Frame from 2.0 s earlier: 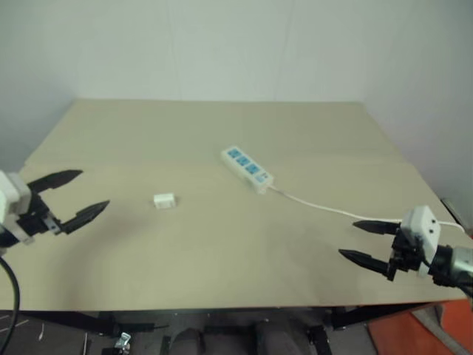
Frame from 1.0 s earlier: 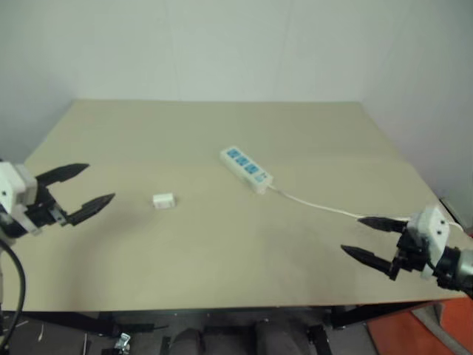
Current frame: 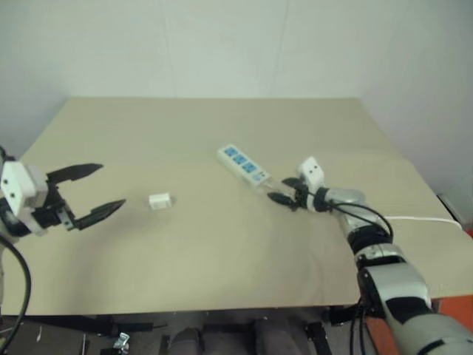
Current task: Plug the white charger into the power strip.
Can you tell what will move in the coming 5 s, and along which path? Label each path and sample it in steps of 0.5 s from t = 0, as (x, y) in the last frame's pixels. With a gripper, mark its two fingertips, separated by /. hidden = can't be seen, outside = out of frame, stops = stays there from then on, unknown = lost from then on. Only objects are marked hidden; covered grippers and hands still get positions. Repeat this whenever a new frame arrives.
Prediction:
white power strip with blue sockets: (243, 167) (239, 171) (242, 201) (245, 205) (245, 205) (245, 205) (242, 208) (236, 217) (230, 226) (226, 229) (226, 229)
left gripper: (103, 166)/(126, 200) (106, 166)/(128, 201) (116, 154)/(135, 189) (122, 155)/(140, 190) (121, 159)/(140, 193) (120, 158)/(140, 193) (127, 159)/(144, 193) (144, 163)/(152, 194) (162, 168)/(161, 195) (169, 177)/(165, 201) (165, 186)/(160, 209)
right gripper: (282, 181)/(267, 195) (268, 193)/(265, 196) (282, 220)/(279, 224) (288, 204)/(270, 225) (276, 206)/(257, 224) (269, 209)/(250, 227) (266, 212)/(248, 231) (263, 216)/(249, 238) (261, 220)/(251, 245) (258, 221)/(250, 248) (257, 221)/(249, 248)

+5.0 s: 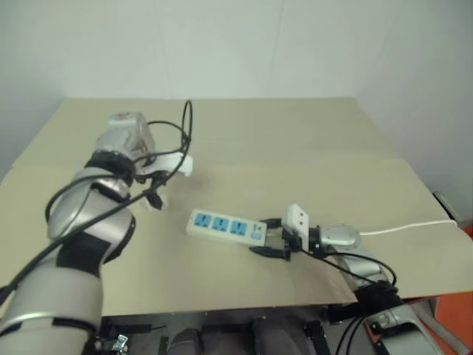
white power strip with blue sockets: (226, 229) (225, 227) (225, 227) (225, 227) (219, 231) (213, 234) stops
white charger: (157, 202) (157, 202) (157, 202) (174, 186) (195, 199) (216, 212) (223, 223) (224, 226) (224, 227) (223, 230) (222, 233)
left gripper: (165, 186)/(160, 209) (164, 190)/(160, 214) (164, 197)/(163, 209) (183, 181)/(182, 194) (202, 191)/(202, 204) (222, 201)/(223, 213) (229, 210)/(230, 222) (229, 214)/(230, 226) (229, 215)/(231, 227) (228, 220)/(230, 232) (227, 222)/(228, 239)
right gripper: (257, 221)/(249, 248) (256, 221)/(248, 248) (256, 221)/(248, 248) (256, 221)/(248, 248) (250, 221)/(243, 249) (244, 221)/(238, 250) (241, 221)/(236, 250) stops

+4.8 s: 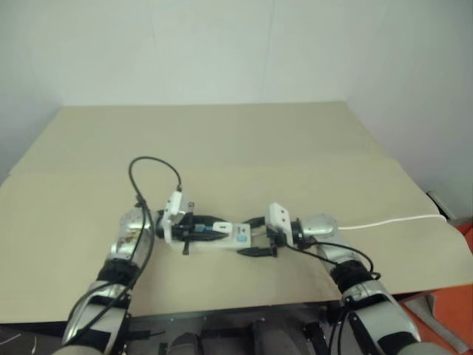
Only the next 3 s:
white power strip with blue sockets: (211, 236) (211, 238) (210, 237) (215, 237) (220, 237) stops
white charger: (222, 232) (222, 234) (222, 234) (228, 234) (232, 234) stops
left gripper: (228, 223)/(229, 235) (226, 221)/(227, 245) (200, 215)/(197, 248) (161, 213)/(166, 247) (137, 207)/(145, 242) (135, 198)/(141, 231) (133, 189)/(139, 221)
right gripper: (241, 223)/(236, 251) (241, 225)/(236, 254) (240, 224)/(236, 253) (275, 218)/(272, 250) (304, 214)/(302, 248) (317, 210)/(313, 246) (316, 203)/(311, 239)

